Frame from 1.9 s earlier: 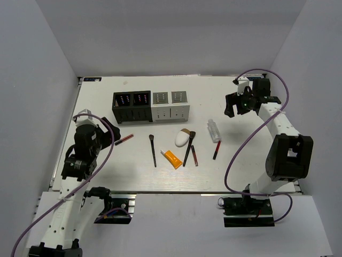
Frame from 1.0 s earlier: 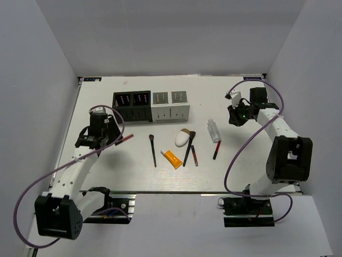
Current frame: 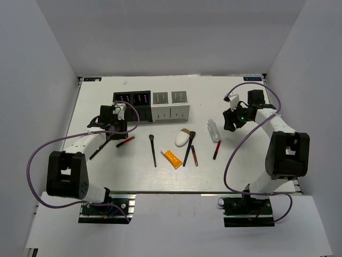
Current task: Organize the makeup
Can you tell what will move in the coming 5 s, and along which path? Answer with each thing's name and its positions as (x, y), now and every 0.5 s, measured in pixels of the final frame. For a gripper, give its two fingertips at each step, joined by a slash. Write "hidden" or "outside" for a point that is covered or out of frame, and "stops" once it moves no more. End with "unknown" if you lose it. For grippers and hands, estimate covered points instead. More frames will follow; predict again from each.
copper-red lip gloss stick: (126, 142) (125, 141) (124, 139) (127, 128) (128, 111) (126, 88) hidden hidden (121, 103) stops
robot's left gripper: (122, 135)/(128, 135) (123, 137)/(131, 139) (126, 137)/(130, 138) (129, 139)/(130, 139) (128, 106)/(129, 106) (124, 85)/(125, 85) (120, 89)/(126, 89) (127, 88)/(128, 88) (155, 130)/(161, 130) (171, 137)/(180, 137) (194, 144)/(200, 144)
robot's right gripper: (225, 128)/(231, 122) (225, 126)/(232, 121) (225, 126)/(232, 120) (225, 126)/(232, 120) (224, 127)/(231, 121) (224, 127)/(230, 121) (224, 127)/(230, 121) (223, 127)/(229, 121) (216, 132)/(221, 126) (212, 136)/(218, 133) (219, 141)/(226, 139)

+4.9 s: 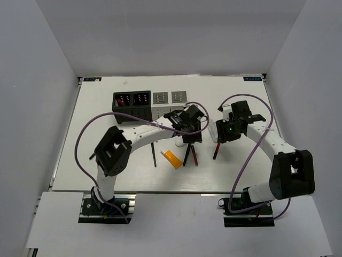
dark red lip gloss stick: (194, 155) (194, 155) (194, 156) (195, 154) hidden hidden hidden hidden (121, 104) stops
robot's left gripper: (194, 141)/(200, 141) (194, 151)/(199, 150) (190, 154)/(195, 154) (195, 153)/(196, 153) (180, 109)/(181, 109) (129, 85)/(130, 84) (116, 89)/(117, 88) (114, 91)/(121, 88) (115, 84)/(116, 83) (101, 117)/(108, 112) (98, 125)/(105, 120)
robot's right gripper: (218, 142)/(225, 140) (225, 138)/(227, 138) (226, 137)/(228, 137) (223, 137)/(230, 136) (215, 138)/(227, 133) (216, 139)/(220, 137) (216, 140)/(221, 137) (216, 141)/(223, 137) (220, 144)/(224, 143) (217, 148)/(223, 147) (215, 145)/(222, 146)

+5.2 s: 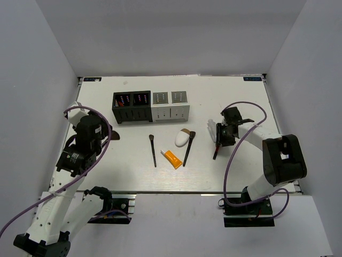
bright red lip gloss with black cap: (216, 150) (225, 154) (217, 138) (161, 91) (133, 92) (121, 98) (122, 104) stops
robot's left gripper: (98, 126)/(105, 120) (96, 127)/(104, 120) (98, 128)/(108, 121) (101, 131)/(110, 123) (100, 135)/(109, 126) (103, 135)/(112, 127) (109, 138)/(121, 131) (111, 136)/(119, 136) (103, 136)/(114, 137) (104, 138)/(111, 139) (107, 141)/(109, 141)
robot's right gripper: (217, 145)/(223, 145) (224, 148)/(225, 148) (211, 128)/(212, 127) (151, 87)/(151, 86) (115, 92)/(116, 90) (118, 94)/(119, 93) (122, 96)/(125, 90) (176, 81)/(178, 76) (199, 108)/(202, 100) (209, 106)/(212, 99) (212, 106)/(216, 99)

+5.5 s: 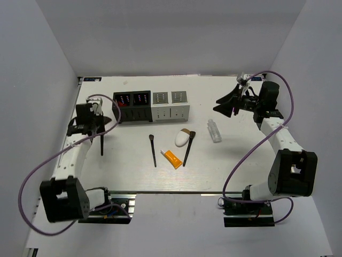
large fan makeup brush: (103, 134) (120, 94) (137, 80) (138, 84) (144, 95) stops
robot's left gripper: (102, 129)/(104, 129) (124, 93)/(126, 93) (138, 75)/(140, 75) (139, 79)/(141, 79) (135, 82)/(146, 82) (145, 89)/(145, 89) (152, 138)/(158, 137) (148, 146)/(155, 145) (150, 143)/(152, 143) (150, 134)/(152, 134) (141, 83)/(142, 83)
robot's right gripper: (213, 107)/(216, 101) (214, 110)/(214, 110) (215, 112)/(215, 112) (215, 112)/(215, 112) (214, 114)/(216, 111) (212, 120)/(212, 120) (211, 124)/(217, 119) (212, 124)/(218, 119) (212, 124)/(218, 119) (212, 124)/(218, 120) (213, 123)/(213, 123)

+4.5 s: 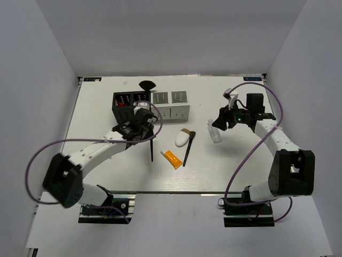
slim black makeup brush: (151, 144) hidden hidden hidden hidden (136, 100) stops
black brush with angled brown bristles: (189, 148) (189, 148) (189, 148) (189, 148) (189, 148) (189, 148) (189, 148) (190, 149) (195, 148) (198, 143) (157, 98)
robot's left gripper: (150, 134)/(152, 133) (141, 83)/(142, 83) (131, 73)/(132, 73) (131, 79)/(136, 78) (130, 83)/(137, 81) (115, 98)/(115, 98) (108, 133)/(116, 128) (109, 138)/(117, 133) (110, 138)/(118, 133) (113, 139)/(121, 134) (118, 143)/(126, 138)
robot's right gripper: (212, 124)/(218, 120) (213, 123)/(213, 123) (212, 126)/(212, 126) (210, 128)/(212, 126) (203, 135)/(205, 131) (195, 140)/(197, 140) (189, 141)/(194, 139) (188, 144)/(193, 143) (192, 142)/(194, 141) (196, 140)/(197, 139) (152, 95)/(153, 93)

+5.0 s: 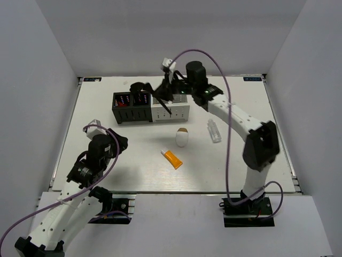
black brush with angled brown bristles: (158, 98) (134, 83) (135, 95) (135, 99) stops
orange tube with white cap: (172, 159) (172, 159) (172, 159) (172, 159) (172, 159) (172, 159) (172, 159) (174, 120) hidden hidden hidden
robot's left gripper: (118, 143)/(126, 138) (119, 146)/(126, 140) (127, 144)/(135, 138) (142, 142)/(149, 138) (161, 154)/(171, 150) (163, 156)/(174, 151) (165, 155)/(170, 152) (167, 113)/(174, 111) (148, 76)/(155, 75) (149, 80)/(156, 79) (149, 84)/(158, 82)
robot's right gripper: (152, 95)/(153, 93) (128, 77)/(128, 76) (130, 88)/(135, 82) (149, 83)/(150, 82) (201, 97)/(205, 95) (211, 111)/(216, 109) (213, 114)/(217, 113) (213, 115)/(217, 114) (214, 116)/(217, 115) (215, 118)/(218, 116) (214, 119)/(218, 117)

